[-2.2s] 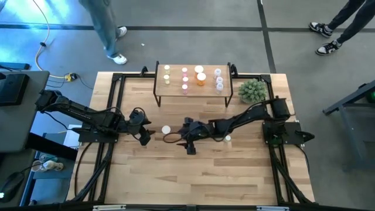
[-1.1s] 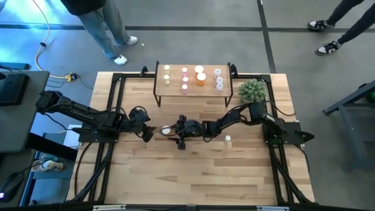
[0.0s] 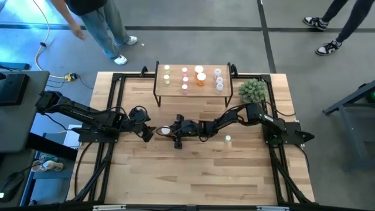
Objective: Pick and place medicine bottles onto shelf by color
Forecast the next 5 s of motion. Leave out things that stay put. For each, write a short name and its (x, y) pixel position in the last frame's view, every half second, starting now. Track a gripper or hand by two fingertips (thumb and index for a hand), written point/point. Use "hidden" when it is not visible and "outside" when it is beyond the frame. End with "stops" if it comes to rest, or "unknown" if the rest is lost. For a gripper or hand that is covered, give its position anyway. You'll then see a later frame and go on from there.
orange bottle with white cap: (166, 132) (166, 129) (173, 122) (185, 110) (200, 101) (204, 101) (203, 96) (201, 92) (202, 89) stops
hand (bystander) on the right: (83, 33)/(84, 40) (98, 27)/(98, 32) (93, 29)/(93, 35) (93, 28)/(91, 34) (97, 19)/(95, 26) (94, 23)/(90, 29) (95, 26)/(90, 32) (97, 27)/(92, 33) (105, 26)/(100, 32) (122, 16)/(120, 22) outside
robot's right gripper: (165, 136)/(166, 130) (166, 133)/(167, 127) (168, 126)/(169, 119) (183, 113)/(183, 106) (198, 107)/(199, 99) (202, 103)/(205, 98) (197, 101)/(201, 97) (196, 94)/(202, 90) stops

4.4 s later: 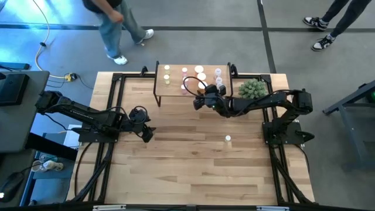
robot's right gripper: (198, 91)/(204, 88) (197, 92)/(204, 89) (198, 94)/(205, 90) (198, 95)/(205, 91) (202, 96)/(209, 92) (209, 111)/(215, 106) (230, 121)/(234, 113) (235, 136)/(238, 129) (231, 142)/(234, 135) (229, 143)/(231, 135) (224, 143)/(227, 136)

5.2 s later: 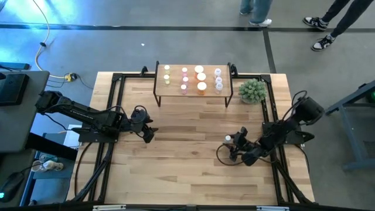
small yellow bottle with white cap: (227, 141) (227, 141) (215, 137) (202, 134) (194, 131) (193, 131) (193, 131) (193, 131) (193, 131) (193, 131) (186, 120)
robot's left gripper: (153, 122)/(158, 129) (153, 122)/(158, 129) (158, 120)/(162, 129) (169, 122)/(170, 133) (179, 122)/(180, 133) (193, 126)/(193, 137) (195, 125)/(195, 135) (195, 128)/(195, 134) (195, 129)/(195, 133) (195, 129)/(195, 133) (192, 121)/(193, 125)
robot's right gripper: (222, 143)/(226, 136) (224, 142)/(225, 139) (218, 143)/(219, 141) (196, 138)/(197, 135) (191, 133)/(192, 130) (191, 134)/(191, 131) (191, 134)/(191, 131) (191, 134)/(191, 131) (191, 134)/(191, 131) (191, 136)/(192, 129) (199, 133)/(202, 125)

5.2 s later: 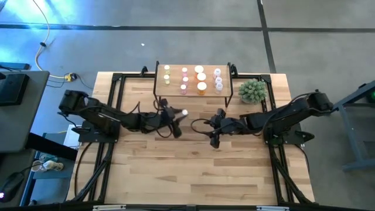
small yellow bottle with white cap: (183, 114) (165, 97) (164, 90) stops
robot's left gripper: (187, 111)/(188, 115) (163, 92)/(166, 94) (164, 87)/(168, 88) (166, 84)/(169, 86) (165, 84)/(169, 86) (164, 83)/(170, 86) (165, 85)/(170, 88) (164, 84)/(170, 87) (164, 82)/(170, 85) (165, 75)/(171, 80) (155, 82)/(158, 89)
robot's right gripper: (201, 132)/(204, 124) (203, 132)/(205, 124) (202, 132)/(205, 124) (202, 131)/(205, 122) (202, 131)/(205, 122) (202, 131)/(205, 123) (202, 131)/(205, 123) (202, 131)/(205, 123) (202, 131)/(205, 123) (206, 127)/(208, 117) (228, 109)/(232, 100)

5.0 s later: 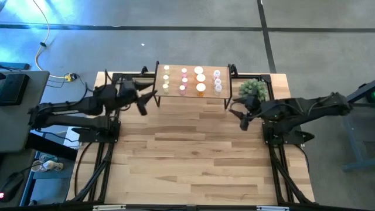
hand (person at desk) on the left: outside outside outside outside outside outside outside outside (1, 173)/(9, 172) (1, 178)/(10, 175) (1, 182)/(10, 178)
robot's left gripper: (155, 82)/(158, 89) (152, 103)/(154, 110) (151, 109)/(152, 116) (146, 107)/(147, 113) stops
robot's right gripper: (228, 109)/(232, 100) (231, 119)/(234, 111) (234, 121)/(236, 114) (238, 119)/(241, 112) stops

